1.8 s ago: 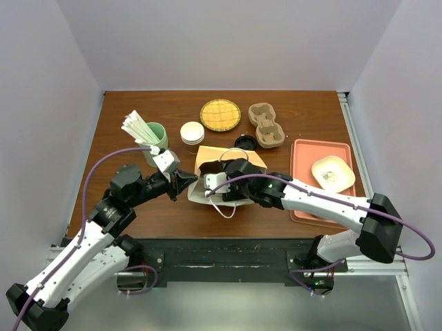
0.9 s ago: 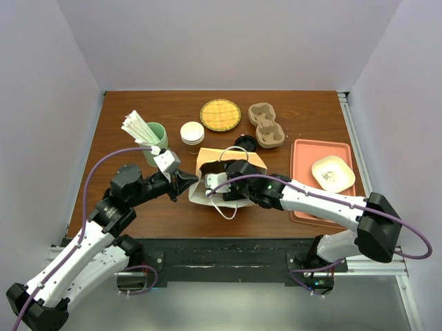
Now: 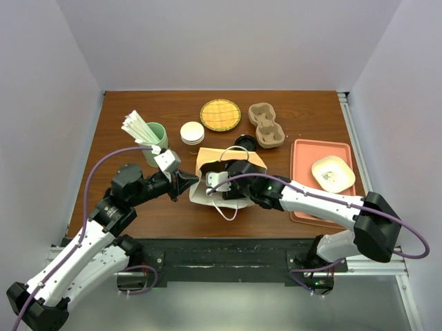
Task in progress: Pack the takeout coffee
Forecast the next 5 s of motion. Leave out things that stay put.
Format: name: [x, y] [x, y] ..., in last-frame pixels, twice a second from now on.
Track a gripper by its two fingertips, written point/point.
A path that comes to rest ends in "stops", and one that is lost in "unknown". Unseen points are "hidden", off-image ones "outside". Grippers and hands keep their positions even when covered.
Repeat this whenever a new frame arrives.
brown paper bag: [227, 177] [227, 177] [227, 178] [226, 179] [226, 178] [226, 176] [226, 173] [226, 170] [225, 169] stops
robot's left gripper: [198, 178]/[198, 178] [198, 178]/[198, 178] [197, 175]/[197, 175] [197, 172]/[197, 172] [197, 170]/[197, 170] [197, 169]/[197, 169] [197, 166]/[197, 166] [196, 166]/[196, 166] [195, 163]/[195, 163] [194, 161]/[194, 161] [191, 152]/[195, 154]
robot's right gripper: [240, 182]/[241, 164] [239, 182]/[241, 164] [239, 182]/[240, 163] [240, 185]/[241, 163] [239, 186]/[240, 164] [237, 185]/[238, 162] [235, 182]/[236, 159] [234, 180]/[236, 157] [232, 173]/[236, 150] [230, 164]/[234, 146] [229, 151]/[233, 136]

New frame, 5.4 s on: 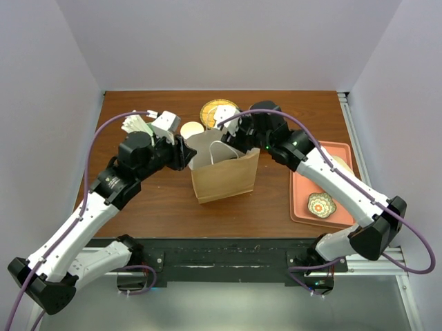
white wrapped straw: [146, 135] hidden hidden hidden hidden hidden hidden [144, 122] [146, 104] [179, 122] [201, 143]
robot's left gripper: [188, 147]/[196, 150] [178, 136]/[198, 145] [155, 128]/[182, 135] [133, 128]/[159, 128] [130, 142]/[145, 137] [138, 142]/[145, 140] [143, 136]/[146, 135] [143, 108]/[143, 108] [124, 94]/[124, 94] [161, 120]/[161, 120] [177, 127]/[177, 127]
robot's right gripper: [231, 139]/[236, 126] [235, 127]/[244, 116] [266, 115]/[295, 112] [268, 157]/[290, 156] [272, 159]/[295, 154] [271, 160]/[294, 154] [270, 161]/[293, 155] [272, 159]/[295, 152] [276, 151]/[301, 143] [277, 148]/[303, 140] [282, 149]/[308, 140]

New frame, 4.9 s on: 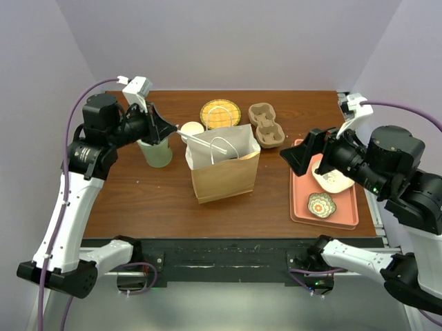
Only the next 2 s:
white wrapped straw: [200, 141] [206, 155] [227, 159] stops
robot's left gripper: [176, 127]/[176, 127] [173, 122]/[178, 123] [164, 116]/[184, 122] [158, 132]/[176, 141] [156, 140]/[173, 150]
robot's right gripper: [280, 148]/[307, 140] [293, 152]/[320, 144] [290, 156]/[316, 150] [286, 148]/[310, 149] [281, 146]/[305, 148]

